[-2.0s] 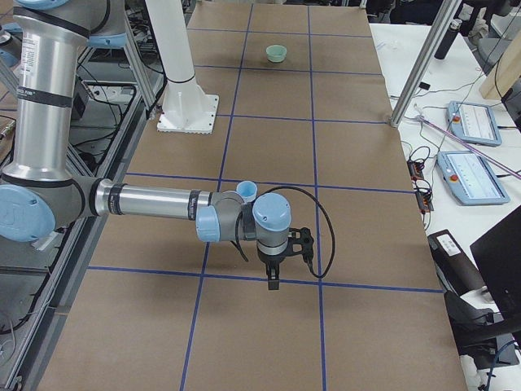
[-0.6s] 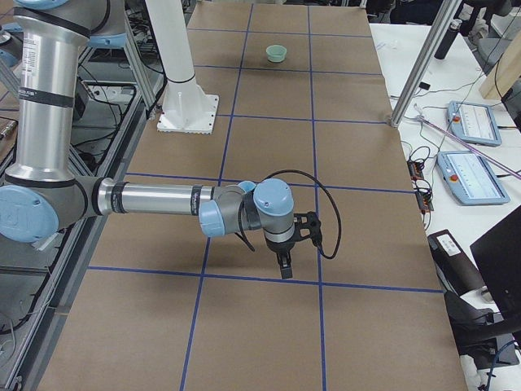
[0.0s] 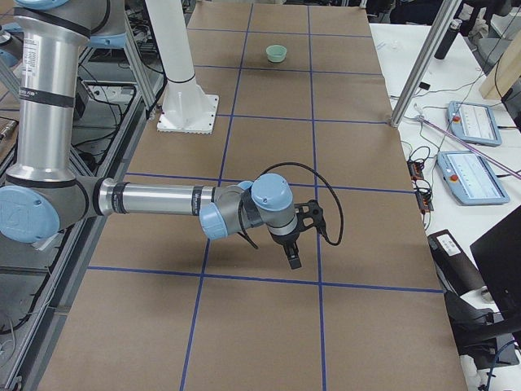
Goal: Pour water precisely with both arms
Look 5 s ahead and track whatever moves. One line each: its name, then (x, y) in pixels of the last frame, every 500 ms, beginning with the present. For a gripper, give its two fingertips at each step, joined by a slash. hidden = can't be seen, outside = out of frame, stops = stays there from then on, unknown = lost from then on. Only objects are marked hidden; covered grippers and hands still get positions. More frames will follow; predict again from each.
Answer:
light green bowl: (276, 54) (276, 54) (276, 54) (276, 54) (276, 54) (277, 56) (279, 58) (281, 65) (284, 83) (286, 102) (287, 113)
robot's left gripper: outside outside/(295, 3) (295, 15)/(292, 20) (288, 31)/(285, 39) (284, 41)/(280, 48) (281, 48)/(280, 50) (277, 49)/(277, 49) (285, 57)/(285, 57) (287, 83)/(287, 83) (289, 101)/(289, 102) (290, 101)/(289, 104)

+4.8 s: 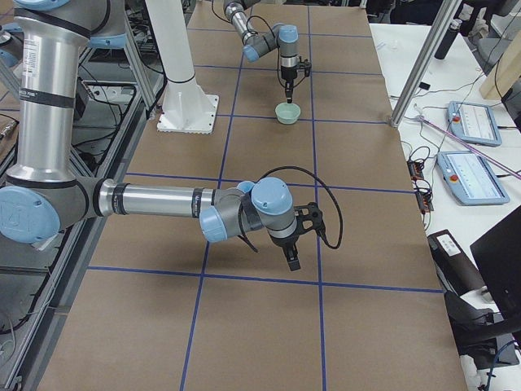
robot's left gripper: (289, 103)/(289, 104) (294, 93)/(292, 100) (297, 64)/(292, 73) (302, 28)/(294, 36) outside/(298, 7) outside stops
robot's right gripper: (287, 237)/(295, 264) (288, 236)/(295, 263) (292, 223)/(296, 250) (290, 192)/(290, 218) (276, 156)/(273, 178) (259, 135)/(251, 153) (255, 143)/(243, 158) (250, 152)/(235, 165) (248, 154)/(232, 165) (249, 153)/(233, 164) (248, 160)/(232, 171)

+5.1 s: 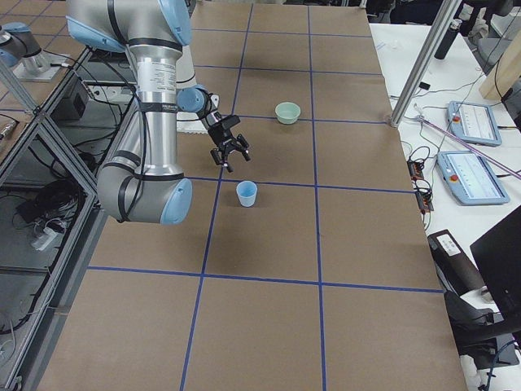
light blue cup: (247, 193) (247, 193) (247, 193) (247, 193) (247, 193) (248, 193) (250, 194) (250, 195) (252, 196) (254, 197) (256, 198)
robot's right gripper: (248, 162)/(232, 172) (247, 171)/(231, 181) (246, 175)/(230, 184) (248, 179)/(231, 188) (252, 183)/(235, 192) (255, 182)/(238, 191) (257, 186)/(240, 195) (260, 190)/(242, 199) (261, 194)/(243, 203) (261, 197)/(244, 205) (262, 201)/(248, 207)

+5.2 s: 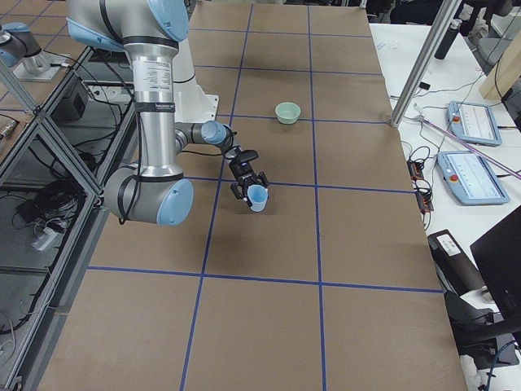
light blue cup: (257, 198) (272, 178) (285, 159) (291, 142) (291, 129) (287, 120) (282, 110) (280, 106) stops
robot's right gripper: (266, 200)/(251, 207) (281, 183)/(267, 190) (293, 161)/(283, 169) (297, 142)/(297, 149) (296, 126)/(300, 133) (287, 115)/(296, 122) (278, 106)/(290, 111) (277, 104)/(289, 108) (278, 105)/(290, 110) (276, 107)/(287, 111) (274, 107)/(285, 112)

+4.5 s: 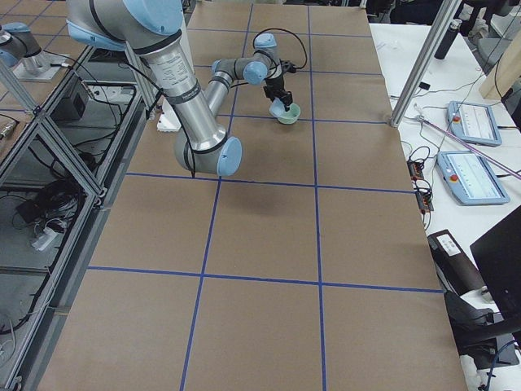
light blue cup: (278, 106) (278, 105) (278, 103) (279, 102) (280, 101) (284, 105) (291, 116) (299, 128) (307, 140) (309, 160) (309, 182)
robot's right gripper: (276, 107)/(287, 111) (274, 107)/(285, 112) (276, 106)/(286, 110) (275, 103)/(286, 107) (277, 101)/(288, 106) (281, 105)/(292, 110) (290, 101)/(300, 108) (306, 104)/(316, 113) (308, 131)/(315, 144) (306, 174)/(313, 188) (308, 198)/(315, 212)

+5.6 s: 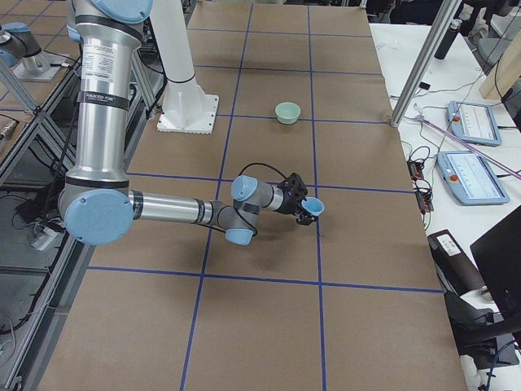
robot's left gripper: outside outside outside outside outside outside outside outside (305, 14)/(304, 20) (308, 42)/(308, 49) (306, 65)/(307, 73)
robot's right gripper: (310, 205)/(316, 219) (307, 204)/(315, 217) (305, 204)/(312, 218) (303, 201)/(312, 219) (307, 192)/(316, 210) (318, 195)/(328, 214) (321, 209)/(329, 231) (320, 226)/(326, 252) (313, 257)/(322, 285) (304, 261)/(310, 292) (289, 262)/(293, 293)

